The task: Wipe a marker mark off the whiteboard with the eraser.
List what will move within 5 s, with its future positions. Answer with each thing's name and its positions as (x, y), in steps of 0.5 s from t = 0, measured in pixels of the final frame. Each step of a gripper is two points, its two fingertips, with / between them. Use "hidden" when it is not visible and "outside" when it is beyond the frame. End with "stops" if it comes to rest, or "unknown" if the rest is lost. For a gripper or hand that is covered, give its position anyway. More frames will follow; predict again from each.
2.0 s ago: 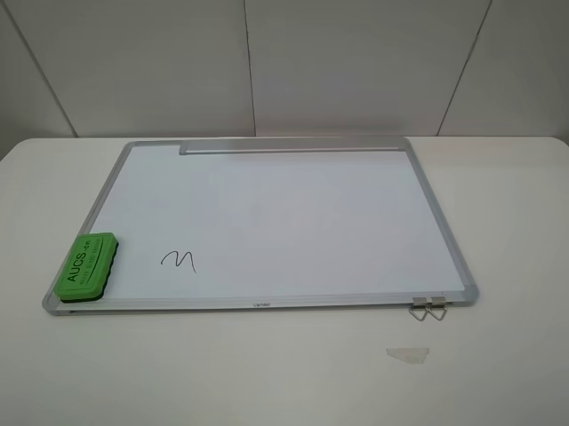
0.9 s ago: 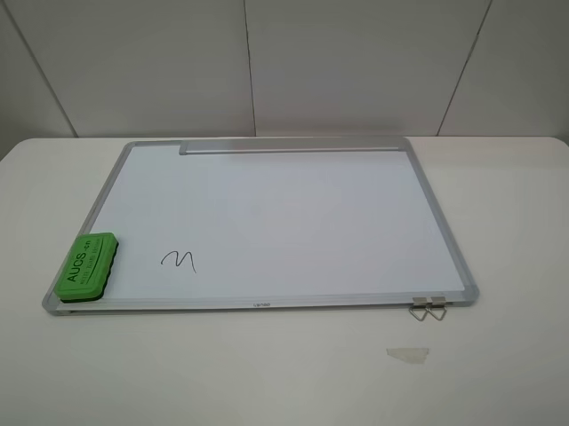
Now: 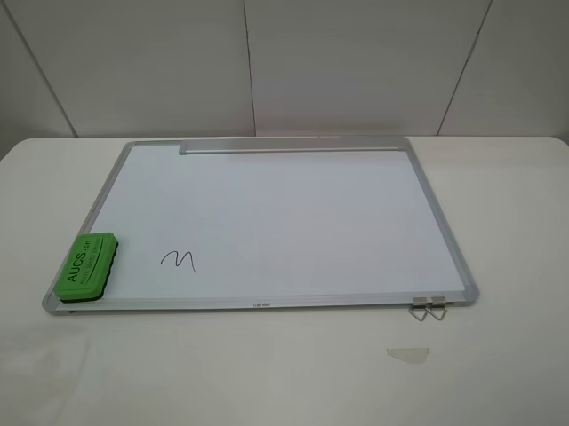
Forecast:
green whiteboard eraser: (86, 267) (86, 267) (86, 267) (86, 267) (88, 267) (89, 268) (87, 260) (101, 235) (162, 236) (204, 250) (199, 257)
black robot gripper: outside (0, 246)/(51, 235) (27, 257)/(95, 247) (61, 271)/(120, 262) (64, 272)/(121, 265) (67, 272)/(115, 268) (65, 264)/(113, 261) (82, 238)/(128, 239) (146, 234)/(184, 242) (189, 243)/(221, 257) (186, 250)/(215, 267)

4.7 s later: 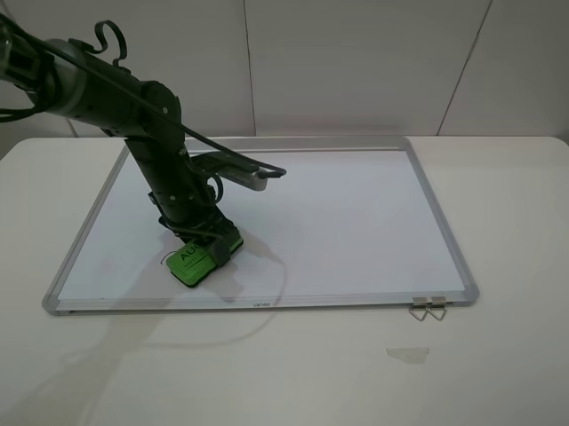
green whiteboard eraser: (205, 256) (195, 257) (190, 257) (181, 251) (167, 241) (188, 248) (232, 265) (202, 246) (170, 230) (142, 237) (90, 245)
black robot gripper: (190, 249)/(221, 265) (182, 250)/(210, 268) (178, 250)/(204, 269) (168, 244)/(197, 262) (152, 236)/(183, 252) (175, 242)/(205, 259) (221, 257)/(247, 278) (188, 240)/(218, 256) (153, 226)/(187, 237) (122, 237)/(164, 241) (70, 249)/(118, 249)

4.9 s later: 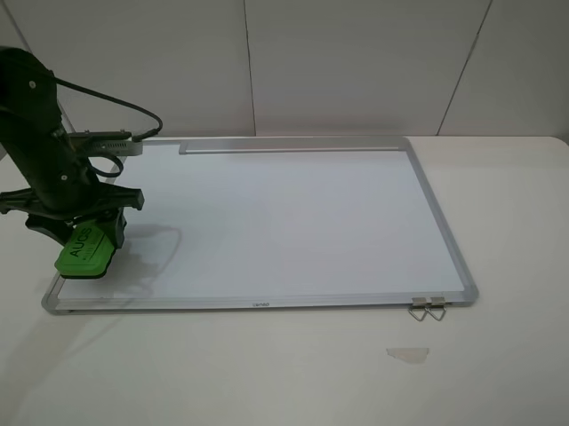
green whiteboard eraser: (91, 244) (88, 252) (85, 261) stops
black robot gripper: (70, 248)/(119, 248) (67, 254)/(115, 255) (63, 261)/(110, 263) (56, 266)/(110, 266) (35, 270)/(97, 269) (0, 241)/(51, 241) outside outside outside outside outside

